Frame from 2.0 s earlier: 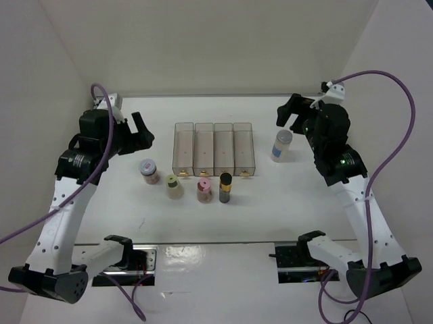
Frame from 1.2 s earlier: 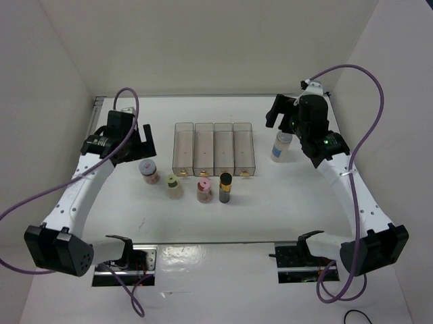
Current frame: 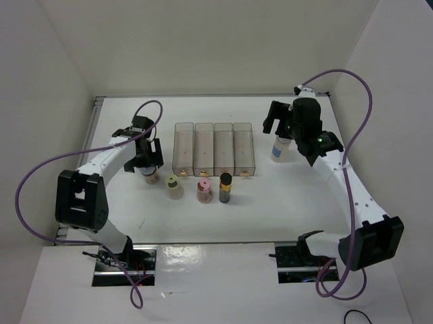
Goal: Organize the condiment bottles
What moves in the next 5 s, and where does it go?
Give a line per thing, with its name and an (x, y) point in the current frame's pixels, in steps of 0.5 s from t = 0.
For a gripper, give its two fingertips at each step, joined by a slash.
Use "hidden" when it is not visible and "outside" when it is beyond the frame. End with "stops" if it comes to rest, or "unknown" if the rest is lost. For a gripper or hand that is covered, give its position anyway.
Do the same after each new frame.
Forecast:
short spice jar with gray lid: (150, 171) (150, 171) (150, 171) (150, 165) (156, 153) (168, 140) (176, 138) (181, 140) (183, 145) (185, 150) (185, 150)
robot's left gripper: (135, 171)/(157, 167) (137, 172)/(156, 168) (140, 172)/(156, 169) (139, 169)/(156, 166) (140, 144)/(157, 141) (157, 132)/(174, 131) (167, 136)/(183, 136) (172, 137)/(188, 138) (174, 143)/(190, 144) (177, 148)/(192, 149) (173, 145)/(194, 147)
robot's right gripper: (264, 123)/(288, 127) (264, 123)/(287, 126) (262, 120)/(286, 123) (260, 118)/(284, 121) (260, 117)/(284, 120) (261, 116)/(284, 119) (261, 116)/(284, 119) (261, 116)/(284, 119) (261, 116)/(284, 119) (256, 117)/(279, 118) (246, 121)/(268, 119)

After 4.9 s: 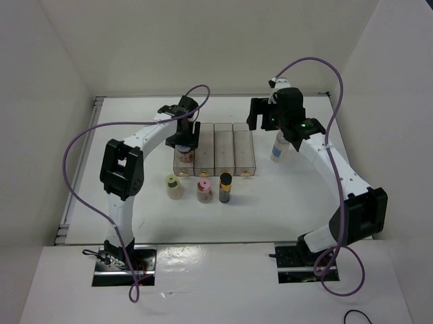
yellow-capped bottle: (174, 187) (174, 187) (174, 187) (174, 187) (174, 187) (174, 187) (174, 187) (174, 182) (184, 145) (197, 135) (202, 133)
robot's left gripper: (175, 147)/(193, 149) (170, 129)/(194, 128) (136, 137)/(161, 130) (141, 163)/(164, 157) (155, 172)/(179, 172) (155, 183)/(178, 184) (159, 182)/(180, 183) (165, 181)/(178, 182) (176, 137)/(189, 138) (191, 131)/(203, 132) (195, 127)/(207, 129)
robot's right gripper: (248, 120)/(270, 119) (240, 120)/(262, 116) (191, 156)/(208, 138) (200, 153)/(220, 138) (232, 119)/(257, 117) (236, 118)/(260, 118) (235, 121)/(259, 121) (235, 122)/(259, 122) (236, 122)/(260, 122) (245, 119)/(269, 121) (251, 118)/(275, 120)

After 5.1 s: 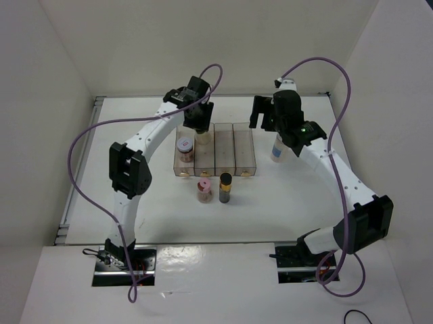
yellow-capped bottle: (202, 133) (203, 137) (204, 142) (204, 142) (204, 142) hidden (204, 142) (204, 142) hidden hidden hidden
pink-capped bottle: (204, 190) (204, 190) (204, 190) (204, 190) (204, 190) (204, 190) (203, 188) (203, 185) (214, 154) (209, 148) (205, 145)
robot's left gripper: (195, 128)/(207, 130) (197, 134)/(209, 136) (194, 135)/(214, 139) (179, 131)/(203, 134) (181, 176)/(203, 180) (189, 180)/(210, 186) (191, 180)/(210, 186) (197, 180)/(209, 184) (206, 145)/(219, 148) (203, 142)/(216, 146) (199, 140)/(212, 143)
robot's right gripper: (252, 118)/(276, 119) (251, 120)/(275, 121) (250, 120)/(274, 121) (252, 127)/(276, 128) (252, 131)/(275, 133) (254, 131)/(278, 133) (254, 133)/(278, 135) (255, 133)/(278, 135) (256, 133)/(280, 135) (255, 131)/(279, 133) (251, 129)/(274, 130)

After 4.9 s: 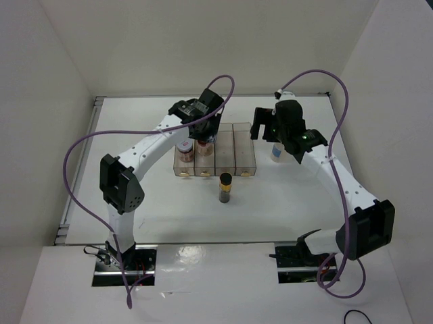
pink-capped bottle: (205, 144) (204, 152) (203, 158) stops
slim bottle with black and gold cap: (225, 188) (225, 188) (225, 188) (225, 188) (225, 188) (225, 188) (225, 188) (225, 188) (225, 188) (236, 160) (231, 128)
robot's left gripper: (199, 138)/(211, 141) (199, 146)/(211, 149) (196, 153)/(209, 156) (192, 151)/(214, 156) (195, 124)/(218, 132) (209, 159)/(225, 174) (220, 171)/(234, 188) (218, 171)/(232, 187) (222, 177)/(230, 185) (233, 155)/(241, 164) (227, 117)/(237, 123)
robot's right gripper: (252, 130)/(275, 131) (247, 125)/(270, 124) (246, 139)/(268, 137) (241, 141)/(263, 138) (257, 136)/(280, 140) (267, 131)/(290, 138) (269, 130)/(292, 138) (275, 133)/(297, 141) (278, 132)/(300, 141) (282, 131)/(304, 140) (283, 128)/(305, 136)

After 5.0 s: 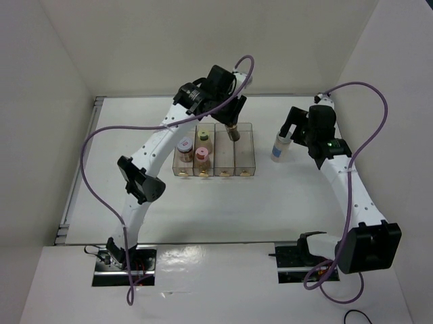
slim bottle with black and gold cap: (231, 128) (227, 130) (225, 136) stops
white shaker with blue label: (281, 146) (281, 146) (281, 146) (281, 146) (281, 146) (281, 146) (281, 146) (281, 146) (281, 146) (280, 144) (263, 129)
robot's left gripper: (227, 117)/(237, 123) (222, 118)/(232, 124) (221, 127)/(231, 132) (219, 131)/(229, 136) (216, 128)/(234, 137) (214, 112)/(235, 121) (189, 79)/(215, 85) (170, 81)/(197, 84) (169, 82)/(196, 85) (166, 83)/(193, 85) (123, 94)/(148, 89)
robot's right gripper: (283, 128)/(305, 136) (281, 125)/(304, 133) (279, 126)/(302, 133) (276, 129)/(298, 135) (275, 130)/(297, 136) (274, 129)/(295, 134) (274, 131)/(296, 136) (271, 137)/(293, 142) (273, 140)/(291, 144) (276, 141)/(291, 145) (262, 112)/(278, 114)

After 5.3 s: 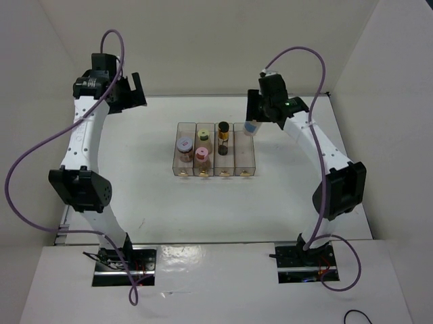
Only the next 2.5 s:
white shaker with blue label: (254, 122) (248, 130) (246, 134) (245, 138) stops
robot's left gripper: (122, 110)/(145, 104) (117, 112)/(140, 104) (119, 117)/(142, 110) (120, 121)/(142, 113) (121, 124)/(143, 117) (123, 124)/(145, 119)
robot's right gripper: (248, 116)/(264, 116) (242, 126)/(257, 126) (240, 130)/(255, 130) (238, 134)/(253, 133) (236, 132)/(257, 131) (254, 104)/(279, 108)

